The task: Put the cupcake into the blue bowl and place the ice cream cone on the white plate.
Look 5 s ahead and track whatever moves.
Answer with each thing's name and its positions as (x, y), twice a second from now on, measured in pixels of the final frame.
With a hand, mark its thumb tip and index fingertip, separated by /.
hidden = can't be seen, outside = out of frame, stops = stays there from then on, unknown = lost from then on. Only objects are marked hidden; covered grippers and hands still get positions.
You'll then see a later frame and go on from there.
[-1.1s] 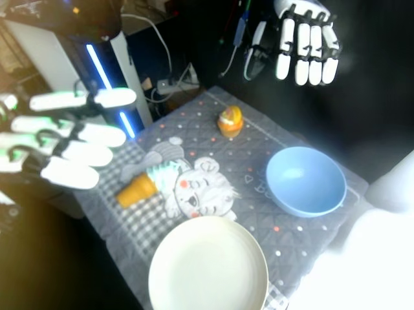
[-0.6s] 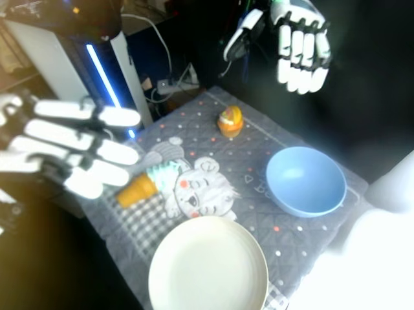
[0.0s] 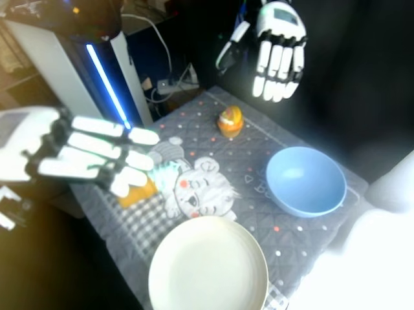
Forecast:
orange cupcake: (230, 121) (230, 121) (230, 121) (230, 121) (230, 121) (230, 121) hidden hidden hidden hidden (262, 101)
mint ice cream cone: (149, 184) (149, 184) (149, 184) (149, 184) (149, 184) (149, 184) (149, 183) (153, 179) (156, 174) (161, 170) (169, 177)
left robot hand: (123, 155)/(158, 138) (126, 159)/(164, 144) (136, 163)/(172, 166) (139, 164)/(176, 168) (143, 165)/(179, 170) (147, 168)/(181, 177) (151, 172)/(181, 184) (153, 169)/(178, 182) (155, 166)/(175, 180) (159, 163)/(176, 177) (165, 170)/(188, 186)
right robot hand: (218, 68)/(256, 96) (208, 73)/(231, 105) (206, 85)/(225, 122) (203, 88)/(220, 127) (200, 91)/(217, 132) (202, 96)/(218, 136) (204, 101)/(220, 138) (210, 103)/(223, 131) (215, 104)/(226, 124) (224, 103)/(233, 116) (238, 100)/(250, 113)

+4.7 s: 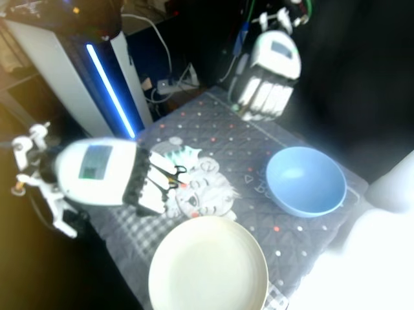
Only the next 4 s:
orange cupcake: (251, 103) (270, 99) (297, 123) (309, 141) (308, 153) (306, 164) (303, 174) (300, 182) (295, 185)
mint ice cream cone: (164, 169) (173, 183) (194, 202) (206, 221) (207, 239) (209, 244) (216, 240) (219, 235) (216, 230)
left robot hand: (162, 162)/(180, 176) (167, 175)/(193, 193) (186, 194)/(215, 218) (197, 212)/(229, 240) (196, 230)/(228, 265) (192, 233)/(236, 275) (190, 225)/(254, 273) (188, 218)/(266, 269) (188, 213)/(267, 258)
right robot hand: (230, 101)/(238, 112) (244, 99)/(258, 113) (270, 127)/(298, 144) (279, 147)/(313, 166) (280, 158)/(311, 177) (278, 162)/(311, 188) (274, 163)/(313, 199) (271, 159)/(314, 202) (271, 151)/(316, 192)

